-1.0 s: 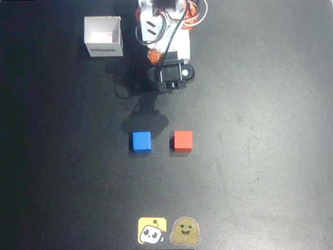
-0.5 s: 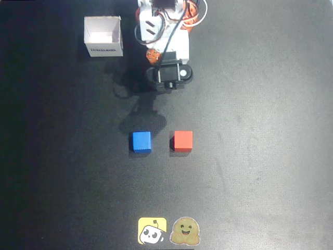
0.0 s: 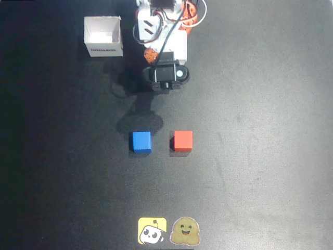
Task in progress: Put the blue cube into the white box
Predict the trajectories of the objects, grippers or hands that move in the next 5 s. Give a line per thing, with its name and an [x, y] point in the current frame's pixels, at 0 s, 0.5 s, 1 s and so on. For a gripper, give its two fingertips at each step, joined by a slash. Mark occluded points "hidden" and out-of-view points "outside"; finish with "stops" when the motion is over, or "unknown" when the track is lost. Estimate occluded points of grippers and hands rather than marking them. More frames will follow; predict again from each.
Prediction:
blue cube: [142, 142] [142, 142] [142, 142] [142, 142] [142, 142] [142, 142] [142, 142] [143, 142] [144, 141] [134, 125] [98, 70]
gripper: [163, 87]/[163, 87] [163, 87]/[163, 87] [163, 87]/[163, 87] [162, 88]/[162, 88] [143, 121]/[143, 121] [134, 142]/[134, 142] [144, 147]/[147, 133] [146, 156]/[150, 140] [147, 153]/[149, 143] [136, 135]/[142, 126] [82, 62]/[92, 58]

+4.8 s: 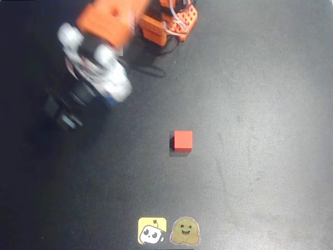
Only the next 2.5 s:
blue cube: [108, 95] [82, 31] [96, 28] [102, 34] [106, 35] [107, 35]
gripper: [102, 96]/[111, 89] [72, 29]/[84, 28] [88, 27]/[99, 26] [88, 24]/[104, 23] [79, 25]/[80, 25] [121, 94]/[121, 94]

